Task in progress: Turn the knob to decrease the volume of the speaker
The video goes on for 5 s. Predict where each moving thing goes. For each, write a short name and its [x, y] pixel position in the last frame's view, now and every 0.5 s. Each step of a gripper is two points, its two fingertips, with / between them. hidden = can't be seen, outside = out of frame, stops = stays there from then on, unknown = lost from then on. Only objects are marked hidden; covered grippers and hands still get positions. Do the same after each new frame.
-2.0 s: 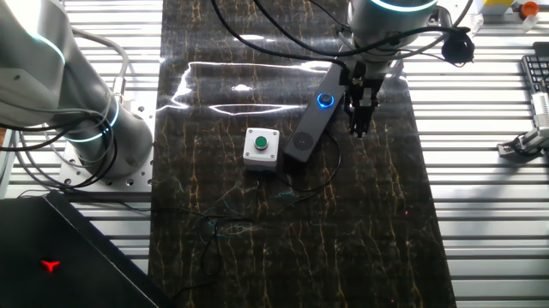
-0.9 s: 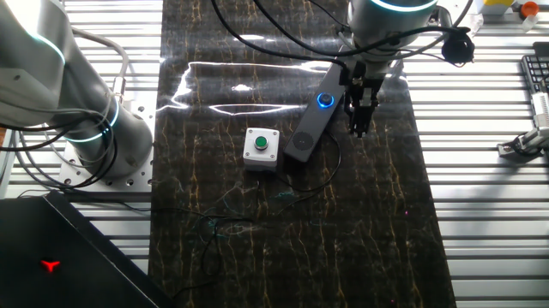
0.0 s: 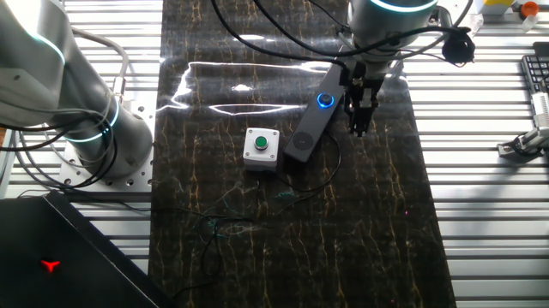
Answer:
gripper: [348, 87]/[354, 131] [346, 100]/[353, 123] [348, 109]/[348, 111] [343, 103]/[343, 103] [339, 98]/[339, 98] [334, 96]/[342, 100] [337, 98]/[339, 99] [334, 97]/[340, 104] [336, 99]/[338, 107] stops

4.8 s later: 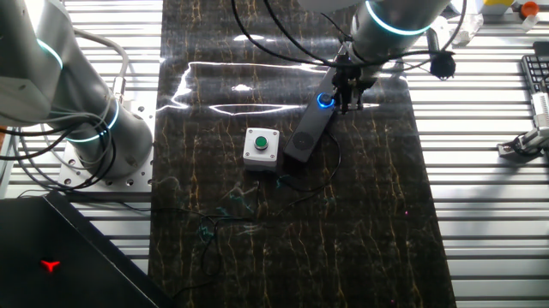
gripper: [336, 101]/[336, 108] [335, 101]/[336, 109] [331, 98]/[333, 106] [323, 91]/[326, 107] [321, 91]/[324, 107] [320, 92]/[323, 107] [320, 92]/[322, 107] [320, 93]/[322, 108] stops

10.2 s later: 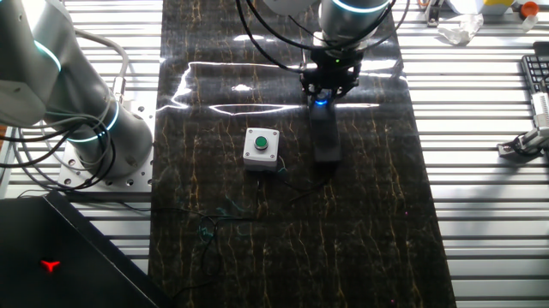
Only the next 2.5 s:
gripper: [316, 101]/[326, 102] [316, 102]/[326, 102] [316, 103]/[326, 101] [313, 98]/[334, 97] [313, 80]/[339, 85] [322, 64]/[330, 69]

